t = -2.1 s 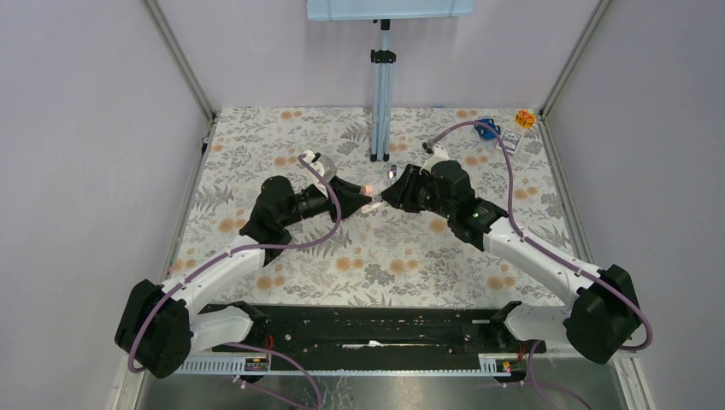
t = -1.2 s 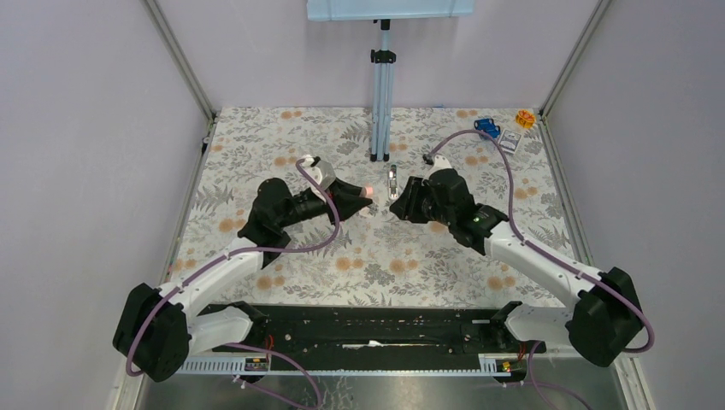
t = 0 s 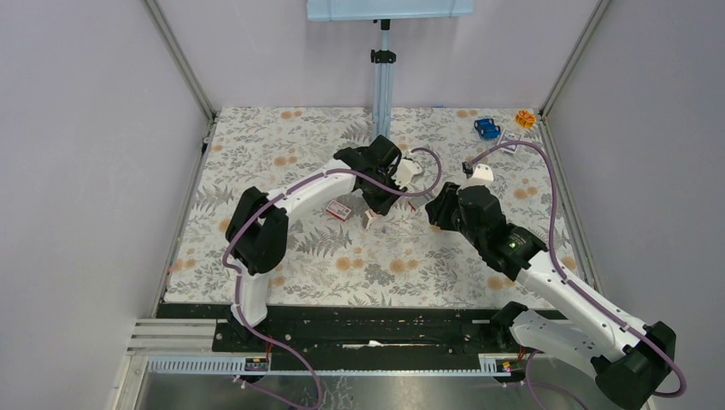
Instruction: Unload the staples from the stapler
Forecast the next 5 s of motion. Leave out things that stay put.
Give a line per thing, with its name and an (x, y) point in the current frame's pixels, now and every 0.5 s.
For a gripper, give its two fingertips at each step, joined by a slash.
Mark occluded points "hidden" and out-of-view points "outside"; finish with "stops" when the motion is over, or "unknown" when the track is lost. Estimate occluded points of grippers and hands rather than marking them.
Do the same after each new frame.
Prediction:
small pink and white stapler: (372, 215) (366, 214) (369, 193) (369, 213) (369, 223) (369, 222) (368, 219) (367, 218) (367, 201) hidden hidden
robot's left gripper: (382, 209)/(385, 213) (377, 208)/(380, 213) (374, 191)/(377, 197) (379, 210)/(378, 217) (376, 221)/(374, 229) (376, 218)/(374, 226) (376, 217)/(374, 225) (378, 204)/(374, 229) (362, 168)/(374, 203) (311, 156)/(343, 164) (289, 170)/(323, 172)
robot's right gripper: (427, 205)/(436, 206) (428, 206)/(438, 207) (411, 204)/(430, 197) (381, 242)/(386, 214) (374, 239)/(375, 207) (368, 237)/(368, 209) (365, 232)/(365, 216) (365, 230)/(364, 219) (365, 215)/(367, 207) (365, 180)/(372, 177) (377, 184)/(385, 184)

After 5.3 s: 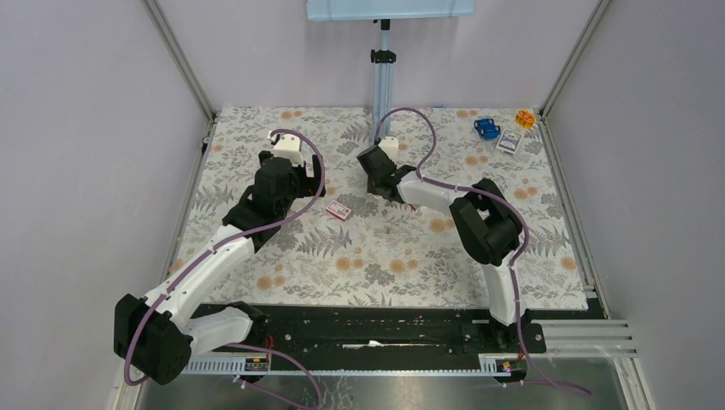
robot's left gripper: (288, 170)/(322, 173) (288, 170)/(322, 173) (288, 171)/(322, 173) (289, 174)/(323, 177) (294, 187)/(327, 187) (305, 207)/(336, 202) (315, 188)/(345, 183) (309, 185)/(339, 185) (307, 180)/(338, 181) stops
robot's right gripper: (375, 185)/(383, 185) (376, 191)/(384, 191) (371, 191)/(384, 190) (364, 180)/(380, 178) (380, 195)/(399, 192) (396, 207)/(417, 205) (415, 216)/(440, 215) (389, 210)/(408, 209) (371, 213)/(390, 205) (375, 219)/(392, 209) (380, 215)/(393, 208)

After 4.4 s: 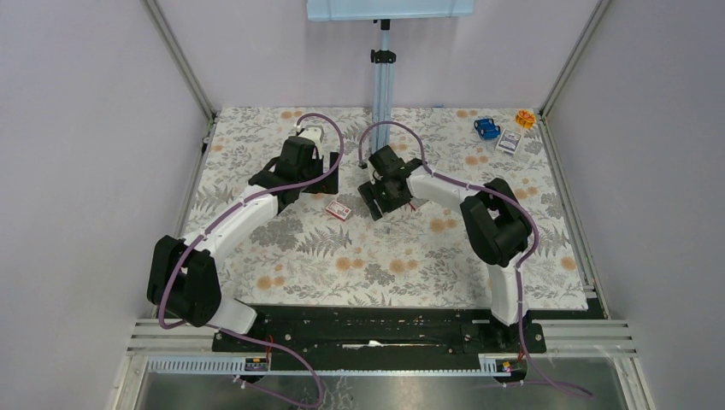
robot's left gripper: (305, 179)/(336, 182) (304, 179)/(335, 182) (302, 178)/(333, 181) (301, 178)/(333, 181) (301, 178)/(333, 181) (301, 178)/(332, 181) (298, 171)/(330, 173) (306, 167)/(335, 169) (334, 160)/(356, 159) (353, 148)/(363, 152) (378, 159)/(382, 164)
robot's right gripper: (375, 218)/(392, 208) (379, 216)/(393, 208) (380, 214)/(391, 207) (381, 213)/(390, 208) (381, 213)/(387, 210) (383, 213)/(386, 211) (387, 204)/(391, 203) (398, 184)/(401, 185) (400, 163)/(403, 163) (405, 152)/(407, 149) (408, 157)/(410, 151)

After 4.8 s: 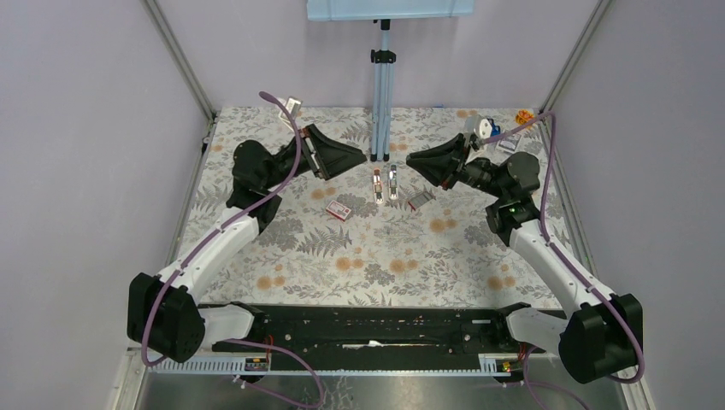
small silver staple strip: (407, 159) (409, 158) (408, 165) hidden hidden (460, 314) (460, 314) (460, 314) hidden hidden hidden
robot's left gripper: (363, 151)/(367, 154) (384, 163)/(388, 167) (394, 168)/(396, 171) (402, 165)/(402, 168) (361, 150)/(373, 150) (358, 161)/(372, 161) (340, 162)/(359, 158) (318, 162)/(341, 156) (320, 174)/(342, 167) (322, 170)/(343, 164) (323, 168)/(344, 163)
robot's right gripper: (407, 160)/(409, 155) (408, 159)/(410, 153) (407, 170)/(408, 163) (407, 176)/(408, 169) (414, 167)/(421, 158) (433, 174)/(446, 174) (439, 191)/(453, 193) (446, 232)/(460, 235) (447, 296)/(461, 299) (448, 313)/(462, 316) (453, 312)/(461, 313)

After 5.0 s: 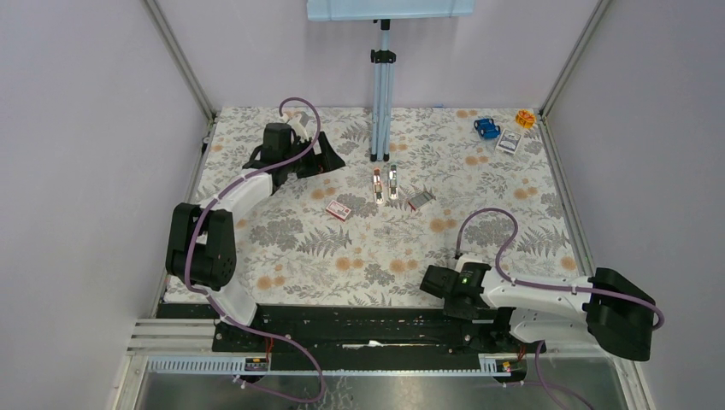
robot's right gripper: (453, 312)/(461, 313) (456, 313)/(459, 313) (456, 312)/(456, 312) (450, 305)/(450, 305) (446, 300)/(451, 301) (443, 311)/(457, 312) (444, 314)/(457, 314) (447, 313)/(450, 313) (444, 310)/(446, 310) (434, 290)/(437, 290) (408, 249)/(417, 249)

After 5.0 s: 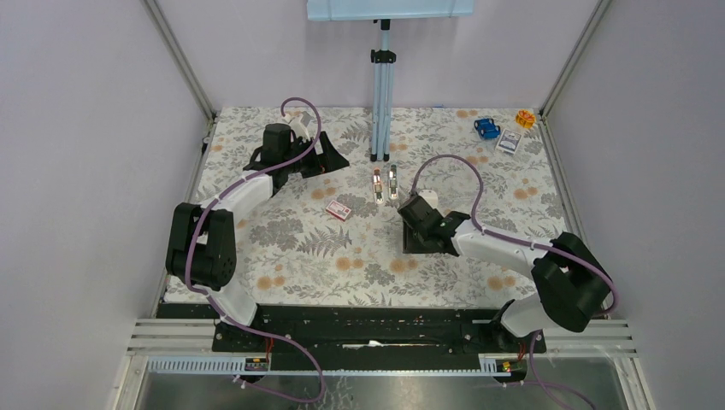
grey and red staple tray: (420, 199) hidden hidden (420, 199) (420, 199) (424, 210) (430, 229) (431, 230) hidden hidden hidden
robot's right gripper: (406, 247)/(418, 247) (406, 239)/(422, 238) (400, 213)/(418, 212) (412, 194)/(429, 193) (415, 189)/(432, 188) (420, 203)/(434, 202) (427, 222)/(441, 222) (401, 211)/(416, 209) (394, 234)/(411, 235) (396, 243)/(409, 245) (400, 251)/(408, 252)

